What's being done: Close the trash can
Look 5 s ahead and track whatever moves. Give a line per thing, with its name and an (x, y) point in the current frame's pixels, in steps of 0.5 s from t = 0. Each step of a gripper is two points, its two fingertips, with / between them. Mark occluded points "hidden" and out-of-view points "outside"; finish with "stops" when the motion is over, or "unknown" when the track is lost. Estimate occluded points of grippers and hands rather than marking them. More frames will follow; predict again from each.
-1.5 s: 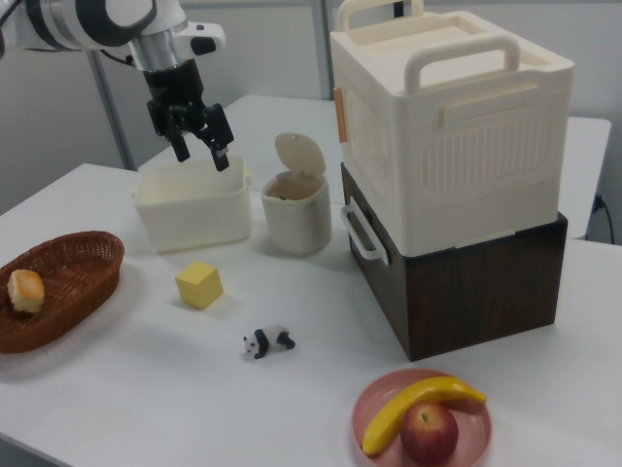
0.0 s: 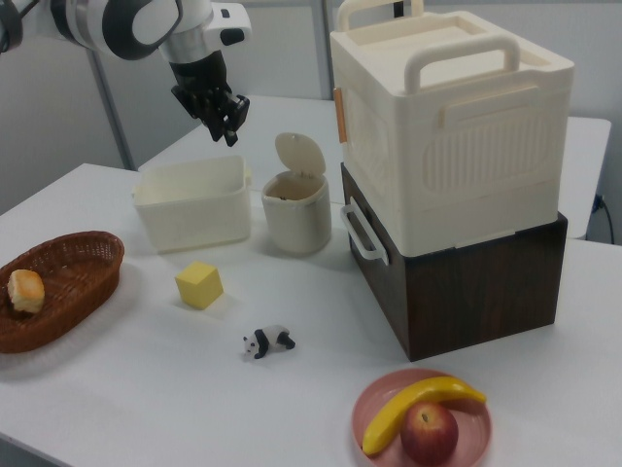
gripper: (236, 143)/(221, 139) (236, 122)/(236, 122) (280, 122)/(280, 122) (271, 111)/(270, 111) (285, 94)/(284, 94) (298, 106)/(298, 106) (300, 114)/(300, 114) (302, 121)/(301, 121) (304, 131)/(304, 131) (308, 135)/(308, 135) (305, 145)/(304, 145)

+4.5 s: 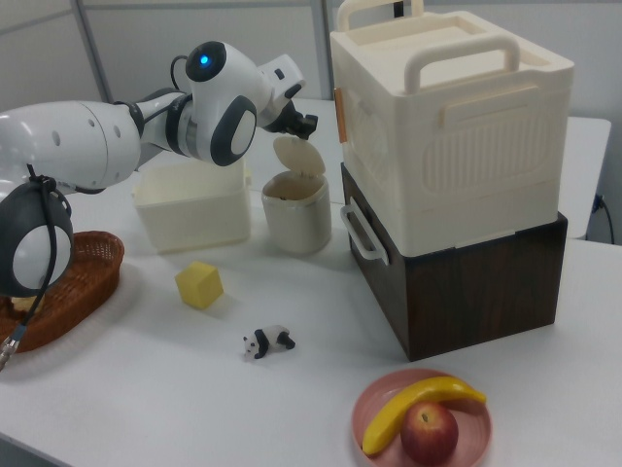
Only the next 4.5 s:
cream trash can lid: (298, 157) (296, 162) (293, 166) (292, 173) (293, 180) (294, 186) stops
gripper: (309, 136)/(308, 136) (303, 145)/(303, 145) (295, 157)/(294, 157) (292, 173)/(292, 173) (289, 192)/(288, 192) (289, 191)/(288, 191) (271, 100)/(270, 100) (226, 152)/(197, 150) (191, 171)/(145, 173) (186, 182)/(142, 179)

